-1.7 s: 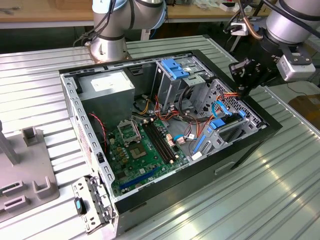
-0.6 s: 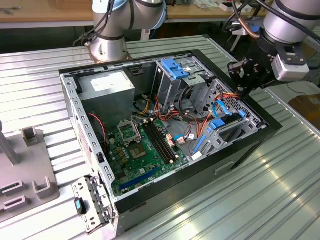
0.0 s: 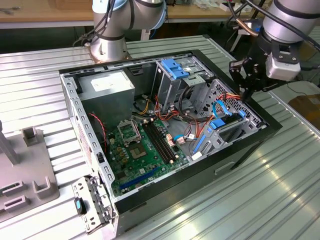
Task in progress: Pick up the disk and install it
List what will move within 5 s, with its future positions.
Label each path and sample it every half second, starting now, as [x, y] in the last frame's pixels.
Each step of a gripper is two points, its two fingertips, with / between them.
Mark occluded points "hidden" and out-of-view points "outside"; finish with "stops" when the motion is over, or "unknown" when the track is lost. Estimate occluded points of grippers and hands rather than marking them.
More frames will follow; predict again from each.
black SATA power connector with coloured wires: [242, 98] [243, 99] [244, 100] [244, 101] [244, 101] [243, 102] [241, 102] [238, 103] [238, 104] [237, 106] [235, 104]
gripper: [244, 95]/[246, 96] [246, 97]/[248, 98] [247, 99]/[249, 100] [248, 100]/[250, 101] [247, 100]/[249, 102] [247, 101]/[249, 102] [243, 102]/[245, 103] [242, 102]/[244, 103] [240, 103]/[242, 104] [240, 105]/[242, 106] [237, 103]/[240, 105]

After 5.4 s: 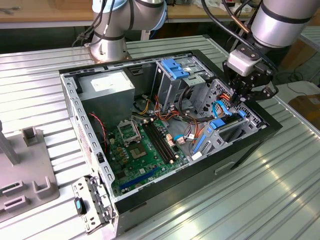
black SATA power connector with coloured wires: [232, 101] [233, 103] [234, 105] [234, 106] [234, 107] [234, 108] [233, 109] stops
gripper: [235, 100]/[237, 102] [235, 100]/[237, 102] [237, 103]/[239, 105] [238, 105]/[240, 107] [237, 106]/[239, 108] [237, 106]/[239, 108] [236, 107]/[238, 109] stops

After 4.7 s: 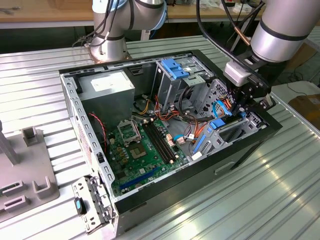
gripper: [235, 109]/[237, 111] [235, 109]/[237, 111] [235, 110]/[236, 112] [234, 111]/[236, 113] [234, 111]/[236, 113] [234, 112]/[236, 113] [233, 111]/[237, 114] [236, 106]/[240, 109] [239, 100]/[243, 104] [235, 100]/[239, 104] [225, 97]/[229, 101]

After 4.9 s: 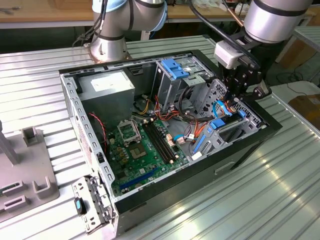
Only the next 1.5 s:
gripper: [228, 99]/[232, 102] [223, 95]/[227, 99] [218, 98]/[221, 102] [213, 99]/[217, 103]

